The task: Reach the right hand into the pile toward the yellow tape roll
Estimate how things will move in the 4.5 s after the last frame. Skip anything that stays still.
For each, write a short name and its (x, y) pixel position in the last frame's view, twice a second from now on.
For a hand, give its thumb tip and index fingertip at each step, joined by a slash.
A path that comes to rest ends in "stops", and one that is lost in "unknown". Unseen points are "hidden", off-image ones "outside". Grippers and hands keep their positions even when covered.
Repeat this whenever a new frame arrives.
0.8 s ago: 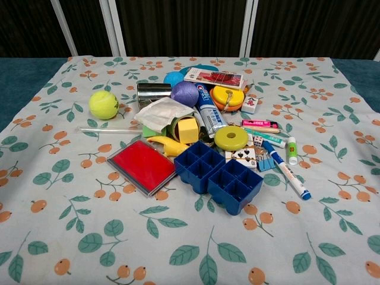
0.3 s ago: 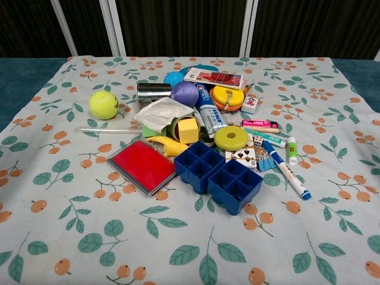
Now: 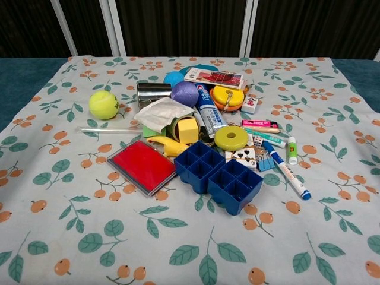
yellow ring disc: (231, 138) (231, 138) (231, 138) (231, 138) (231, 138) (231, 138) (231, 138) (231, 138) (229, 126) (239, 107)
right robot hand: outside outside outside (323, 145)/(303, 91) (271, 148)/(259, 102) (244, 150)/(237, 109) (232, 149)/(229, 113) (229, 150)/(226, 119) (226, 138)/(229, 115) (236, 119)/(239, 97)

